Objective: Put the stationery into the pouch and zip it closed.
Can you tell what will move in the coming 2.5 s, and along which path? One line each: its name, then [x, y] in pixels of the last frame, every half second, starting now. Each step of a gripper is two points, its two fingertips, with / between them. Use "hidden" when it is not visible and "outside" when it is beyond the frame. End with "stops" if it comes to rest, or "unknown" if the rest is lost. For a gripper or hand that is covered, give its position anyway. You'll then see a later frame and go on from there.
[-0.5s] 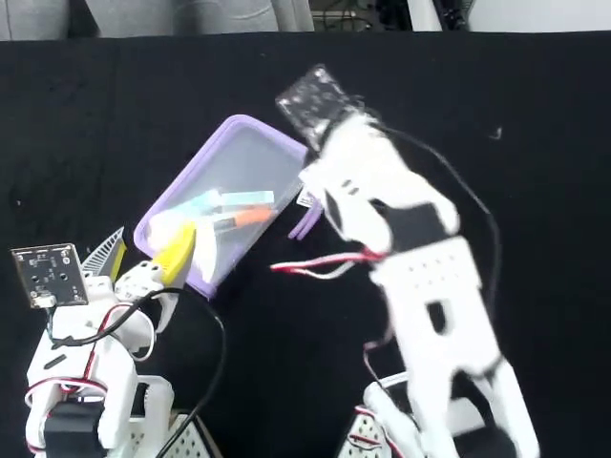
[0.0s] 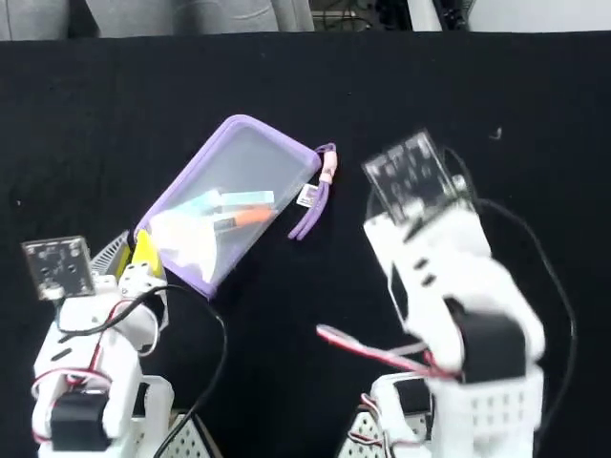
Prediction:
left gripper: [129, 230]/[141, 229] [132, 254]/[143, 253] [136, 278]/[144, 276] [139, 302]/[145, 300] [142, 308]/[148, 306] [142, 309]/[148, 307]
right gripper: [387, 239]/[407, 230] [391, 261]/[407, 254] [396, 283]/[408, 279] [401, 305]/[409, 303] [398, 312]/[406, 310] [397, 313]/[405, 311]

